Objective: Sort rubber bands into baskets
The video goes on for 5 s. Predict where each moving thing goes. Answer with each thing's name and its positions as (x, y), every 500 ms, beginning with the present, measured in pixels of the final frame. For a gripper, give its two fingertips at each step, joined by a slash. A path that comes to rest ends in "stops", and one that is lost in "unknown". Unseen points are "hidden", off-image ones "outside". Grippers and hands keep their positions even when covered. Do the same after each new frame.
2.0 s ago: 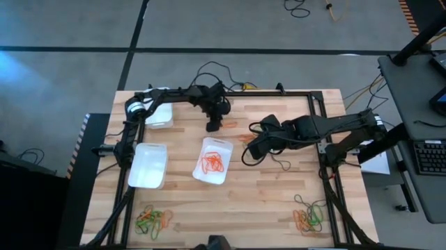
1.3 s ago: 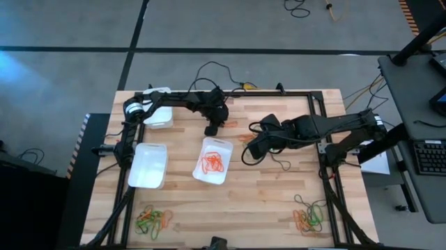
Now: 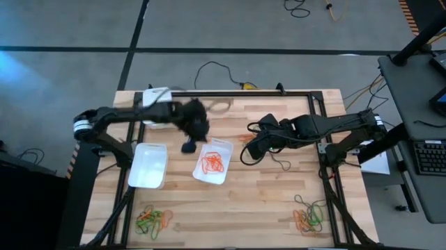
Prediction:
orange rubber band: (208, 141) (212, 153) (214, 161) (213, 162) (213, 162) (213, 162) (213, 160) (212, 155) stops
robot's left gripper: (206, 144)/(206, 144) (210, 161)/(210, 161) (209, 164)/(209, 166) (218, 150)/(218, 157) (235, 128)/(235, 134) (245, 130)/(244, 136) (245, 125)/(245, 131) (245, 126)/(246, 129) (245, 132)/(246, 135) (241, 133)/(242, 136) (240, 134)/(240, 134)

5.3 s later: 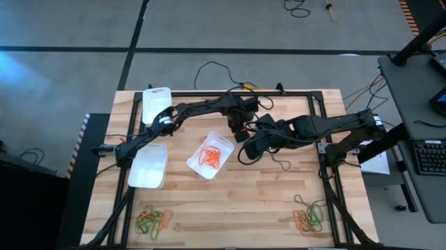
robot's left gripper: (238, 131)/(238, 131) (237, 129)/(239, 132) (236, 133)/(237, 135) (237, 141)/(238, 142) (238, 140)/(238, 140) (236, 139)/(236, 140) (238, 139)/(239, 142) (237, 139)/(237, 139) (235, 134)/(235, 134) (238, 132)/(239, 134) (236, 135)/(238, 138)

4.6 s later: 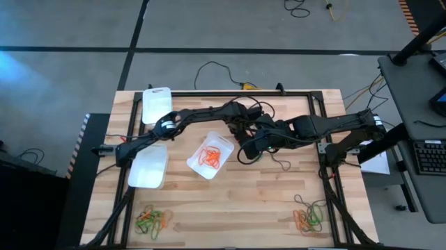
robot's left gripper: (237, 132)/(239, 135) (237, 137)/(238, 139) (237, 138)/(237, 138) (230, 132)/(230, 132) (223, 124)/(223, 124) (221, 117)/(221, 117) (205, 137)/(205, 137) (205, 155)/(205, 155) (206, 160)/(206, 160) (202, 156)/(203, 164) (216, 148)/(217, 159)

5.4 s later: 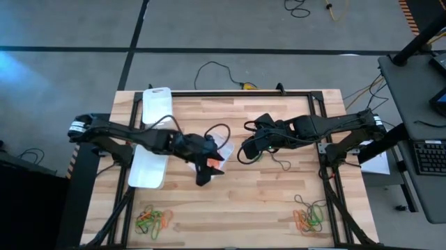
green rubber band: hidden hidden hidden hidden hidden hidden (251, 151) (251, 151) (251, 151) (249, 140) (238, 133)
robot's left gripper: (224, 161)/(224, 173) (232, 166)/(232, 178) (234, 168)/(235, 180) (221, 165)/(218, 178) (199, 155)/(198, 167) (198, 139)/(199, 151) (190, 138)/(192, 147) (191, 152)/(191, 161) (189, 155)/(189, 163) (189, 148)/(190, 157) (204, 147)/(205, 156)
robot's right gripper: (246, 141)/(255, 136) (246, 141)/(255, 136) (246, 141)/(255, 136) (246, 141)/(255, 136) (240, 118)/(250, 115) (244, 143)/(253, 139) (250, 148)/(256, 146) (248, 151)/(251, 149) (252, 150)/(252, 150) (247, 136)/(247, 136) (223, 119)/(223, 119)

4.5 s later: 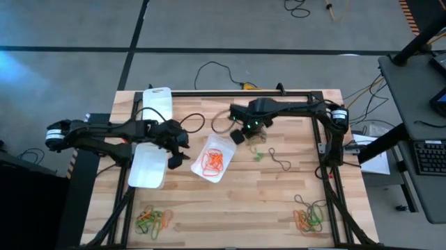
green rubber band: (249, 140) (238, 133) (227, 126) (223, 124) (223, 124) hidden hidden hidden hidden hidden hidden
robot's left gripper: (189, 148)/(190, 157) (204, 147)/(205, 156) (205, 121)/(207, 129) (215, 116)/(213, 125) (218, 113)/(217, 121) (218, 119)/(216, 125) (219, 122)/(219, 122) (206, 115)/(206, 115) (163, 103)/(163, 103) (159, 116)/(159, 116) (157, 114)/(160, 116)
robot's right gripper: (247, 136)/(247, 136) (223, 119)/(223, 119) (221, 117)/(226, 115) (226, 109)/(234, 105) (227, 120)/(235, 115) (228, 121)/(235, 115) (227, 121)/(235, 116) (235, 122)/(243, 116) (237, 120)/(245, 114) (238, 123)/(246, 116) (257, 151)/(267, 147)

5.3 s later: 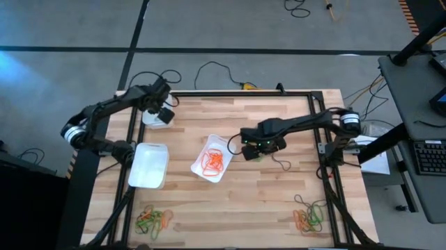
twisted green rubber band: (259, 157) (259, 157) (254, 147) hidden hidden hidden hidden hidden hidden hidden hidden
robot's left gripper: (155, 107)/(162, 113) (155, 102)/(163, 108) (166, 108)/(173, 115) (191, 108)/(193, 117) (197, 113)/(198, 121) (205, 110)/(206, 118) (212, 114)/(214, 121) (216, 110)/(219, 117) (218, 112)/(219, 113) (205, 110)/(205, 110) (158, 101)/(158, 101)
robot's right gripper: (257, 157)/(266, 154) (258, 158)/(263, 156) (261, 148)/(261, 148) (233, 125)/(233, 125) (213, 119)/(214, 118) (214, 121)/(220, 116) (216, 117)/(224, 110) (220, 117)/(229, 110) (220, 120)/(229, 113) (227, 119)/(235, 111) (226, 108)/(233, 99)

